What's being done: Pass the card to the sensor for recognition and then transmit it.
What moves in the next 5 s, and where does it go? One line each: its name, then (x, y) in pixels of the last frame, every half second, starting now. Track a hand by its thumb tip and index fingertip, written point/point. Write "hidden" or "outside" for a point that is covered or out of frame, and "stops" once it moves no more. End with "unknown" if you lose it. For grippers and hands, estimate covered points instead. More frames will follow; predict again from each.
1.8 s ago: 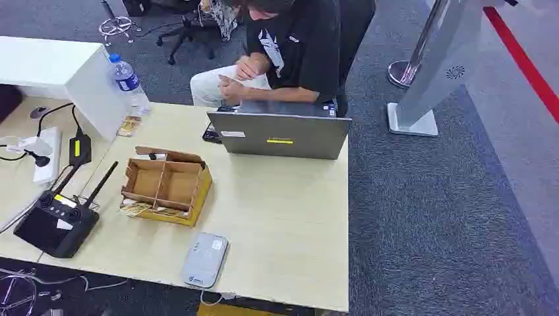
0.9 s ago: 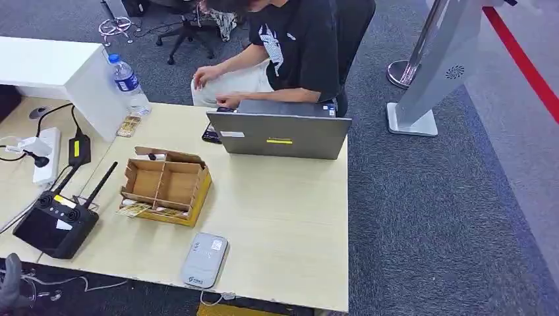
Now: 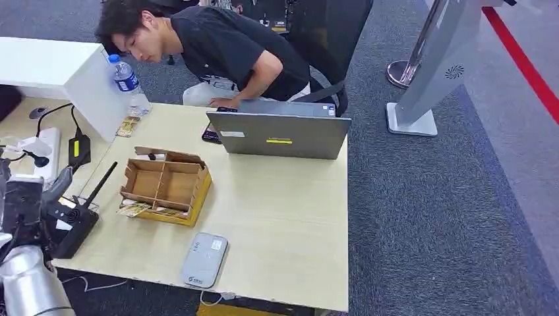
small yellow printed card: hidden hidden (177, 81) (180, 119) (177, 119) (191, 160) (205, 219) (203, 227) (219, 203) (194, 134) (165, 84)
gray robot hand: (69, 168)/(6, 161) (126, 142)/(86, 101) (170, 128)/(159, 70) (182, 127)/(190, 88) (181, 123)/(184, 111) (197, 163)/(197, 154) (209, 223)/(211, 214) (207, 231)/(210, 222) (226, 206)/(227, 198) (197, 138)/(196, 129) (169, 103)/(165, 79)
human hand on the left: outside outside (180, 74)/(170, 79) (185, 108)/(177, 113) (172, 105)/(164, 106) (163, 108)/(157, 106) (166, 118)/(160, 116) (166, 117)/(160, 116) (168, 117)/(162, 116) (166, 103)/(162, 108) (157, 78)/(154, 89)
human hand on the right: (212, 100)/(211, 106) (226, 98)/(225, 105) (235, 98)/(235, 105) (236, 98)/(236, 105) (236, 97)/(235, 104) (235, 97)/(234, 104) (233, 97)/(233, 104) (233, 96)/(233, 103) (231, 94)/(231, 102) (227, 96)/(228, 104) (226, 97)/(228, 105)

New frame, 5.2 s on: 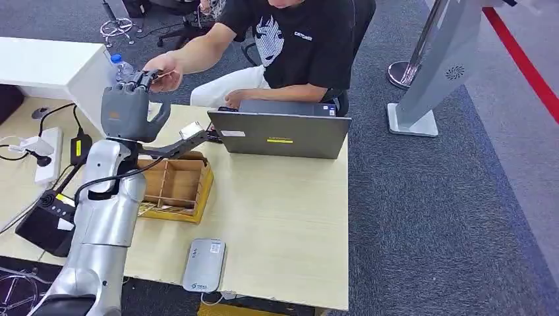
small yellow printed card: (161, 76) (161, 116) (160, 132) stops
gray robot hand: (167, 105)/(161, 72) (189, 162)/(193, 118) (187, 196)/(197, 151) (204, 208)/(216, 164) (217, 219)/(231, 176) (206, 225)/(223, 183) (202, 224)/(218, 183) (181, 224)/(197, 182) (174, 224)/(190, 181) (168, 223)/(183, 181) (171, 223)/(184, 186)
human hand on the left: (150, 69)/(148, 80) (159, 109)/(153, 113) (160, 125)/(153, 127) stops

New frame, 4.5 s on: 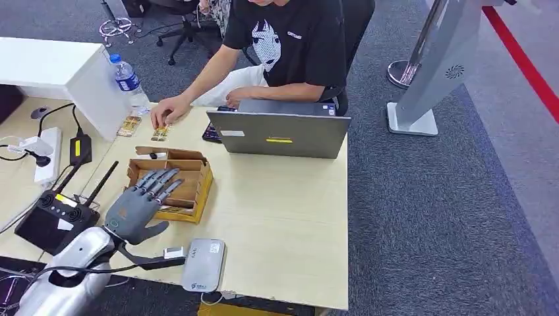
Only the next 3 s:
gray robot hand: (168, 223)/(183, 181) (171, 223)/(184, 186) (174, 223)/(185, 191) (177, 213)/(185, 187) (180, 189)/(186, 169) (184, 165)/(187, 152) (186, 150)/(188, 141)

